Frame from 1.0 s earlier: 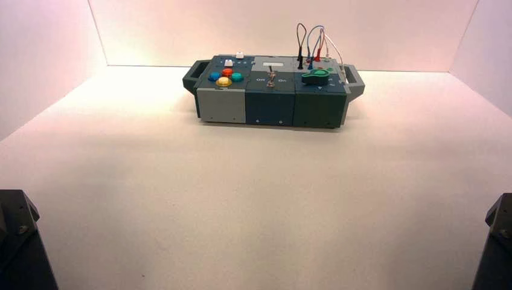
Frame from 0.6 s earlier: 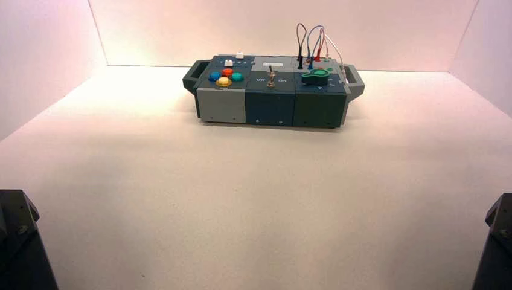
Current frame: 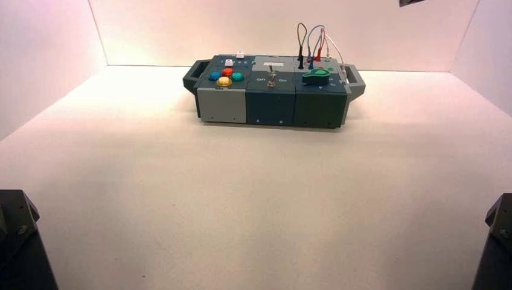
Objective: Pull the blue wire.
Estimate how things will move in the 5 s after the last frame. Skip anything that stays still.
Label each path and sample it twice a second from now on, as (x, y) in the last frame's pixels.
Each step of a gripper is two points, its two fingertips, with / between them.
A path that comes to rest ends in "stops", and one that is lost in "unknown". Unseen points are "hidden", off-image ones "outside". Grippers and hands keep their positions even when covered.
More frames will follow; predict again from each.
robot's right gripper: (405, 1)/(407, 1) outside (335, 25)/(358, 25) (314, 42)/(343, 40) (304, 55)/(330, 53) (302, 58)/(328, 55) (303, 60)/(325, 58) (310, 61)/(316, 60) (310, 58)/(316, 58) (312, 48)/(318, 47) (314, 51)/(320, 51)

